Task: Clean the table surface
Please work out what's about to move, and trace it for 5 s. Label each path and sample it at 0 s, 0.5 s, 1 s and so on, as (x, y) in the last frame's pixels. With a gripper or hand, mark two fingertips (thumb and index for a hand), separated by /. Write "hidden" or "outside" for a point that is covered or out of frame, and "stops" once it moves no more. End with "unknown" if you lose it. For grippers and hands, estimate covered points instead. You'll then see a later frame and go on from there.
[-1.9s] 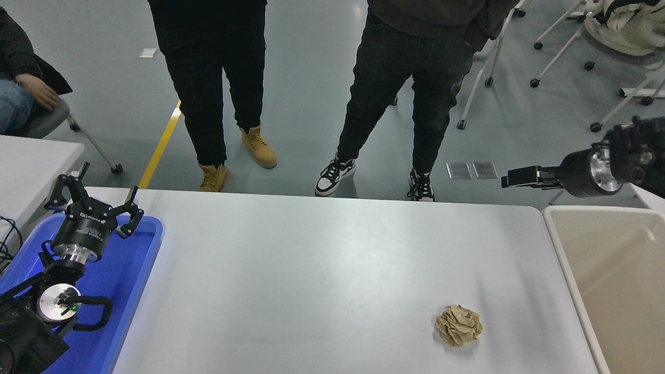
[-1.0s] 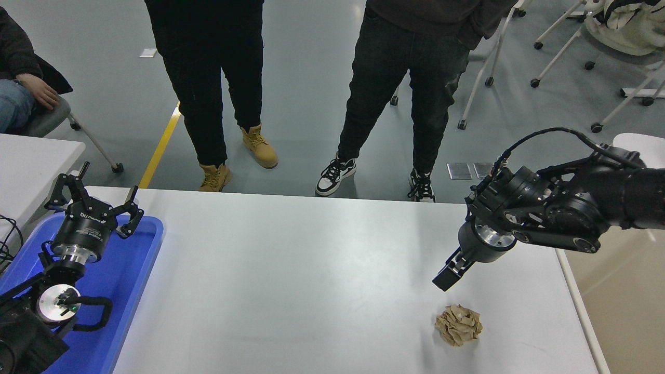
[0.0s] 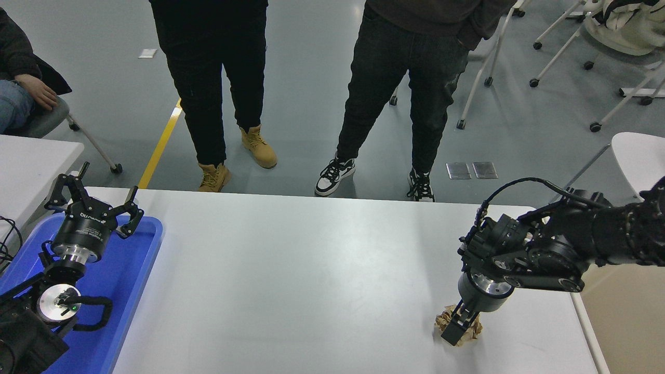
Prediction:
crumpled brown paper ball: (458, 325) (458, 325) (460, 324) (465, 319) (467, 295) (483, 265) (507, 237) (529, 200) (567, 175) (622, 159) hidden
left hand of person in tan boots: outside outside outside (219, 8)/(215, 16) outside outside outside outside outside outside (123, 34)/(143, 65)
left hand of person in blue jeans: (55, 96)/(55, 106) (55, 95)/(55, 105) (53, 91)/(53, 103) outside (23, 39)/(30, 48) (17, 32)/(23, 41) (7, 20)/(13, 31) (9, 68)/(12, 79) outside outside outside
right hand of person in blue jeans: outside outside outside (68, 92)/(77, 99) (66, 66)/(70, 74) (76, 48)/(77, 56) (93, 44)/(96, 52) (111, 47)/(114, 54) (107, 54)/(110, 60) stops
robot's right gripper: (446, 344)/(466, 311) (446, 343)/(467, 313) (448, 344)/(465, 322) (456, 330)/(456, 330) (455, 309)/(455, 309) (471, 266)/(471, 266) (488, 246)/(488, 246) (507, 202)/(507, 202) (547, 171)/(547, 171) (650, 150)/(650, 150) outside

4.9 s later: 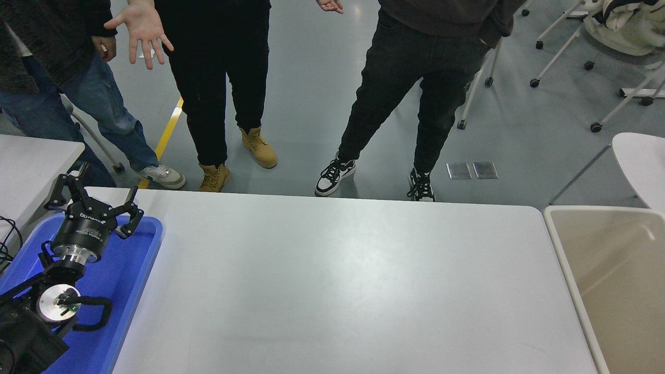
crumpled brown paper ball: hidden hidden hidden (664, 301) (611, 323) hidden hidden hidden hidden hidden hidden
left hand of person in tan boots: (105, 26)/(133, 62) (181, 58)/(174, 74) (196, 14)/(206, 49) (179, 1)/(192, 15) (197, 38)/(194, 52) (181, 52)/(178, 64) outside outside (146, 9)/(146, 18) (137, 48)/(139, 56) (121, 57)/(123, 67)
right hand of person in tan boots: (340, 2)/(342, 12) (253, 30)/(259, 39) (286, 28)/(291, 35) (331, 1)/(329, 27) (276, 22)/(281, 36) (285, 27)/(287, 34) outside (350, 2)/(343, 23) (280, 13)/(281, 23) (206, 45)/(213, 60) (255, 39)/(263, 46)
left hand of person in blue jeans: outside outside outside outside outside outside (43, 82)/(36, 94) (64, 112)/(60, 123) (69, 96)/(72, 107) (50, 90)/(56, 98) (57, 89)/(66, 97)
right hand of person in blue jeans: (102, 53)/(105, 60) (106, 55)/(109, 61) (108, 55)/(111, 62) (109, 55)/(112, 62) (107, 53)/(110, 60) (86, 54)/(92, 54) outside outside outside outside outside
left hand of person in black sneakers: outside outside outside outside outside outside (423, 61)/(414, 70) (398, 83)/(393, 91) (419, 96)/(417, 104) (461, 70)/(458, 76) (449, 77)/(445, 84)
robot's right gripper: outside outside outside outside outside outside outside/(663, 295) outside/(643, 221) (649, 135)/(617, 173) (650, 122)/(612, 158) (631, 153)/(590, 183)

